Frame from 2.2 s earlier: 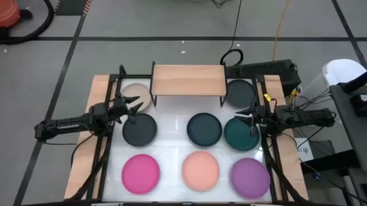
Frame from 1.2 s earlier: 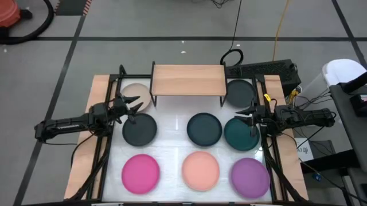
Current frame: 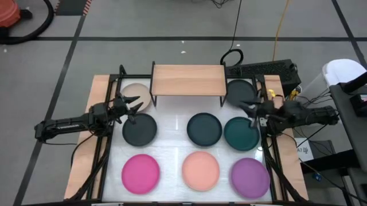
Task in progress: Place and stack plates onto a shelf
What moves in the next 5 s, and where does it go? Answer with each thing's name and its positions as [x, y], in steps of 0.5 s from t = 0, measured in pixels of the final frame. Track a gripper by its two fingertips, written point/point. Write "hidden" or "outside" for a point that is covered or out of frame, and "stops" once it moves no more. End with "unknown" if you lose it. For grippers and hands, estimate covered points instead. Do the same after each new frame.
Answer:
dark gray plate: [240, 93] [240, 93] [240, 93] [241, 92] [245, 87] [247, 69] [213, 65] [207, 78] stops
robot's right gripper: [236, 105]/[237, 102] [232, 100]/[234, 98] [235, 108]/[238, 105] [235, 109]/[239, 105] [241, 103]/[241, 102] [236, 77]/[236, 77] [208, 84]/[208, 84] [202, 94]/[202, 94] [200, 95]/[200, 93] [205, 100]/[206, 94] [218, 122]/[218, 117]

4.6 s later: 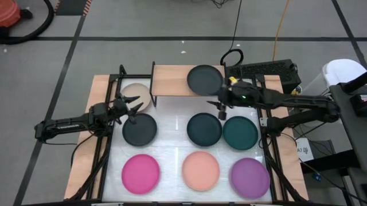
dark blue plate: [204, 129] [204, 129] [204, 129] [204, 129] [204, 129] [204, 129] [204, 129] [204, 129] [204, 129] [200, 109] [200, 82]
robot's left gripper: [141, 97]/[144, 103] [139, 95]/[143, 101] [137, 91]/[139, 96] [138, 92]/[140, 96] [164, 103]/[167, 109] [179, 118]/[182, 124] [193, 133]/[192, 139] [190, 134]/[187, 140] [192, 133]/[190, 138] [193, 131]/[193, 131] [189, 90]/[189, 90]
robot's right gripper: [208, 102]/[209, 96] [219, 123]/[218, 118] [220, 125]/[220, 120] [220, 127]/[219, 122] [220, 126]/[220, 121] [221, 130]/[220, 125] [221, 130]/[220, 125] [221, 130]/[220, 125] [220, 131]/[220, 126] [222, 135]/[220, 130] [222, 134]/[220, 129]

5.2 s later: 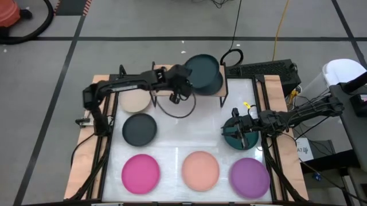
dark blue plate: [201, 71] [206, 77] stops
teal plate: [240, 133] [240, 133] [240, 133] [240, 133] [240, 133] [240, 133] [240, 132] [238, 130] [237, 128] [230, 123] [218, 101]
robot's left gripper: [191, 86]/[191, 86] [197, 83]/[195, 87] [200, 74]/[199, 85] [182, 99]/[182, 105] [174, 115]/[175, 119] [176, 114]/[177, 118] [176, 112]/[177, 116] stops
robot's right gripper: [222, 134]/[220, 129] [222, 134]/[220, 129] [222, 134]/[220, 129] [220, 129]/[219, 124] [220, 120]/[221, 115] [221, 130]/[223, 126] [228, 144]/[229, 140] [228, 143]/[229, 140] [228, 143]/[229, 141] [226, 140]/[226, 140] [213, 113]/[213, 113]

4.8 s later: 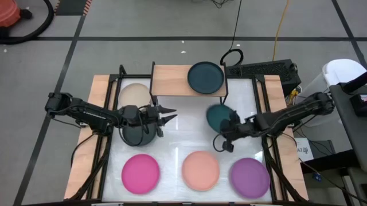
teal plate: [221, 119] [214, 73] [208, 67] [207, 71] stops
beige plate: [134, 98] [134, 98] [134, 98] [134, 98] [134, 98] [134, 98] [134, 98] [134, 97] [130, 89] [143, 63] [185, 54]
robot's left gripper: [177, 111]/[177, 115] [177, 110]/[177, 114] [177, 110]/[177, 114] [177, 110]/[177, 114] [175, 110]/[176, 114] [152, 110]/[154, 113] [142, 110]/[144, 112] [141, 108]/[143, 110] [143, 106]/[143, 106] [148, 70]/[148, 70] [198, 74]/[198, 74]
robot's right gripper: [218, 133]/[218, 132] [208, 88]/[208, 88] [199, 81]/[199, 81] [201, 85]/[202, 84] [213, 90]/[215, 85] [218, 123]/[218, 118] [218, 131]/[217, 126] stops

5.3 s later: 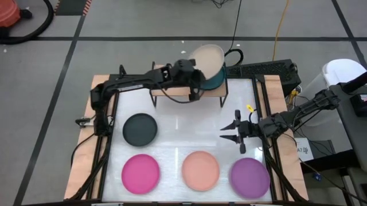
beige plate: [206, 62] [209, 72] stops
purple plate: [250, 178] [250, 178] [250, 178] [250, 178] [250, 178] [250, 178] [250, 178] [250, 178] [247, 177] [241, 173] [218, 151]
robot's left gripper: [205, 79]/[205, 79] [206, 81]/[206, 83] [202, 73]/[204, 81] [184, 78]/[186, 86] [176, 101]/[177, 109] [173, 105]/[174, 113] [173, 107]/[174, 115] [173, 107]/[174, 115] [173, 107]/[174, 115] [173, 107]/[174, 115] [169, 105]/[170, 113]
robot's right gripper: [220, 135]/[220, 130] [220, 136]/[220, 130] [220, 136]/[220, 130] [221, 136]/[221, 131] [218, 138]/[218, 133] [224, 147]/[223, 142] [239, 158]/[237, 154] [241, 162]/[240, 158] [240, 160]/[239, 157] [241, 156]/[241, 156] [221, 129]/[221, 129]

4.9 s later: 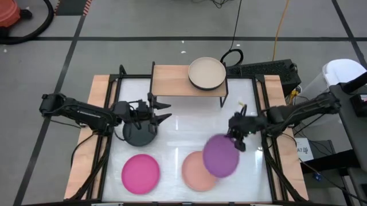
purple plate: [221, 156] [197, 118] [173, 80] [169, 77] [170, 75] [170, 79] stops
robot's left gripper: [171, 106]/[172, 114] [162, 102]/[163, 110] [149, 96]/[152, 102] [147, 97]/[150, 104] [147, 97]/[150, 103] [147, 97]/[150, 103] [151, 99]/[153, 106] [168, 117]/[170, 125] [161, 148]/[161, 155] [155, 156]/[153, 162] [152, 161]/[152, 161]
robot's right gripper: [225, 136]/[225, 136] [201, 86]/[201, 86] [183, 62]/[183, 62] [181, 66]/[181, 66] [183, 65]/[183, 65] [184, 66]/[186, 64] [189, 67]/[190, 64] [210, 112]/[210, 108] [216, 123]/[216, 120] stops

